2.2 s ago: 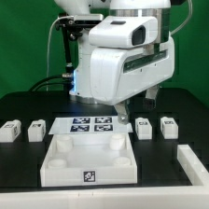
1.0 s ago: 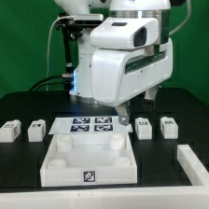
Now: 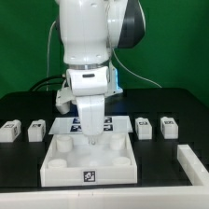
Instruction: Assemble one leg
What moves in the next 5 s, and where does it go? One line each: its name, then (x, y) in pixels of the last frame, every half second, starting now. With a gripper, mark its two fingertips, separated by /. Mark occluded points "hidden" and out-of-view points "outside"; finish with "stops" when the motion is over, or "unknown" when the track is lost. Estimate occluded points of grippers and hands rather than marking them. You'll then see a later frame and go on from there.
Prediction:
white square tabletop: (89, 160) (91, 161) (92, 161) (97, 163) (116, 165) (135, 168) (142, 169) stops
gripper: (93, 144)/(91, 130) (92, 146)/(91, 138) (91, 143)/(91, 142) (91, 143)/(91, 142) (113, 150)/(112, 148) (138, 153)/(137, 152) (136, 153)/(135, 152) (138, 160)/(133, 146) (138, 160)/(133, 146) (149, 126)/(152, 116) (162, 116)/(182, 108)

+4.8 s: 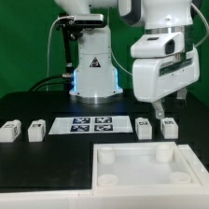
white table leg with tags: (169, 128) (169, 128) (169, 128) (169, 128) (169, 128) (169, 128) (171, 128) (172, 127) (170, 123) (166, 107) (169, 93)
gripper: (165, 116)/(179, 108) (164, 116)/(190, 110) (163, 120)/(194, 115) (162, 120)/(191, 119) (161, 123)/(190, 123) (159, 125)/(186, 125) (162, 124)/(183, 125) (166, 124)/(178, 125) (165, 121)/(177, 121) (157, 110)/(171, 109) (160, 97)/(175, 95)

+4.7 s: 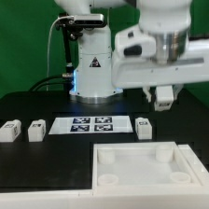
white table leg with tags: (164, 98) (173, 91) (182, 84) (189, 107) (189, 114) (188, 121) (179, 134) (178, 145) (180, 149) (181, 152) (181, 155)
gripper: (156, 99)/(170, 98) (160, 98)/(175, 96) (179, 84)/(196, 81) (181, 117)/(197, 114) (179, 126)/(195, 124) (178, 127)/(195, 124) (166, 142)/(183, 139) (167, 149)/(184, 147) (171, 152)/(189, 149) (171, 152)/(188, 150) (170, 158)/(187, 156)

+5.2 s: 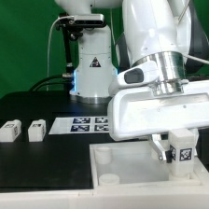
gripper: (171, 161)/(187, 159) (172, 163)/(189, 160) (162, 166)/(197, 160) (162, 165)/(199, 159) (161, 143)/(199, 138) (157, 147)/(196, 141) (170, 143)/(207, 135) (167, 146)/(206, 136) (161, 156)/(198, 147) (170, 154)/(187, 151) (175, 152)/(193, 153)

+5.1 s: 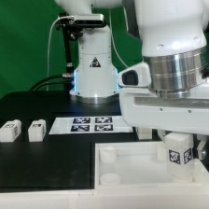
white table leg with tags: (180, 158) (179, 158) (181, 158) (183, 157) (184, 158) stops
gripper: (177, 153)/(195, 154) (183, 153)/(196, 159) (174, 148)/(207, 158) (166, 145)/outside (172, 151)/(203, 144) (175, 149)/(195, 148) (178, 151)/(194, 155) (183, 150)/(193, 157) (172, 149)/(207, 157) (166, 155)/outside (169, 157)/(196, 153)

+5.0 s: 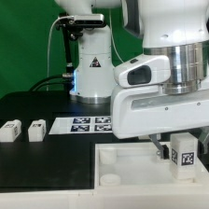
white table leg with tags: (184, 159) (182, 160) (179, 160) (183, 160) stops
gripper: (169, 157)/(196, 153) (173, 155)/(193, 156) (173, 153)/(183, 160) (182, 152)/(187, 160) (172, 147)/(205, 158) (161, 155)/(205, 154) (170, 155)/(195, 155) (175, 153)/(190, 158) (182, 152)/(188, 160) (178, 146)/(202, 158) (168, 150)/(207, 154)

